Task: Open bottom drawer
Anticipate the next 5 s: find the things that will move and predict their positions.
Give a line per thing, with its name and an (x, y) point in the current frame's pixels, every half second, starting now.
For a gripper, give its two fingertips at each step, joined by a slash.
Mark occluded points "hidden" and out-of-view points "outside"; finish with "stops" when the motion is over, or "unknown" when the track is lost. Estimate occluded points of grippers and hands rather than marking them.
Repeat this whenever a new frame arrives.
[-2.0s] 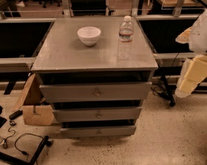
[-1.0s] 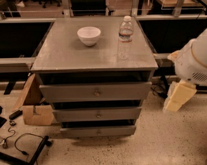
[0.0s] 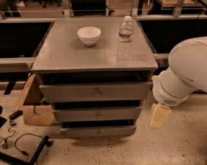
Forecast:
robot gripper with yellow fingers: (154, 127)/(153, 78) (146, 131)/(146, 87) (138, 140)/(136, 100) (136, 144)/(134, 105) (132, 149)/(130, 111) (124, 155)/(123, 120) (119, 157)/(119, 123) (116, 155)/(116, 123) (114, 152)/(114, 122) (113, 151)/(112, 123) (112, 151)/(111, 125)

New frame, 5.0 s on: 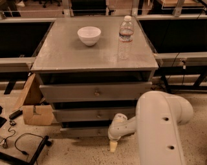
grey bottom drawer: (98, 130) (98, 130) (98, 130) (98, 130) (98, 131) (98, 132) (98, 133) stops
robot gripper with yellow fingers: (112, 151)/(111, 125) (111, 148)/(110, 125) (110, 145)/(109, 124) (110, 141)/(109, 130) (110, 137)/(110, 133) (111, 137)/(110, 134) stops

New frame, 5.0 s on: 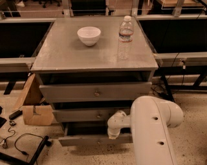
grey bottom drawer: (98, 134) (98, 134) (98, 134) (98, 134) (98, 134) (98, 135) (98, 136) (98, 137) (99, 138) stops
robot gripper with yellow fingers: (112, 137)/(111, 135) (111, 144)/(111, 131) (111, 151)/(110, 127) (111, 152)/(111, 130) (111, 150)/(111, 136) (112, 147)/(112, 139) (112, 145)/(112, 142) (112, 146)/(112, 143) (113, 147)/(112, 144) (113, 149)/(112, 145) (113, 150)/(112, 147)

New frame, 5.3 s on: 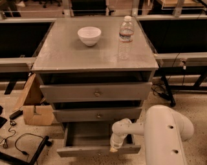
robot gripper with yellow fingers: (113, 151)/(112, 148) (113, 152)/(112, 149) (113, 153)/(112, 149) (113, 154)/(112, 150) (113, 154)/(112, 150) (113, 154)/(112, 150) (112, 158)/(112, 146) (111, 164)/(112, 141) (112, 164)/(112, 138) (111, 164)/(112, 140) (111, 164)/(112, 141)

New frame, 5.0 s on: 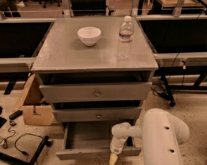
robot gripper with yellow fingers: (111, 164)/(112, 141) (112, 159)/(112, 148) (112, 156)/(112, 151) (112, 155)/(112, 151) (111, 155)/(111, 151) (110, 154)/(110, 150) (108, 154)/(108, 150) (106, 153)/(107, 150) stops

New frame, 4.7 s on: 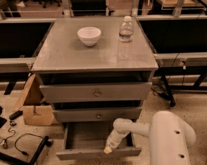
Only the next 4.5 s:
robot gripper with yellow fingers: (106, 153)/(106, 149) (105, 153)/(106, 149) (105, 153)/(105, 149) (104, 153)/(105, 149) (104, 153)/(105, 150) (103, 155)/(105, 148) (102, 160)/(105, 143) (101, 163)/(105, 138) (103, 163)/(106, 136) (105, 164)/(106, 138)

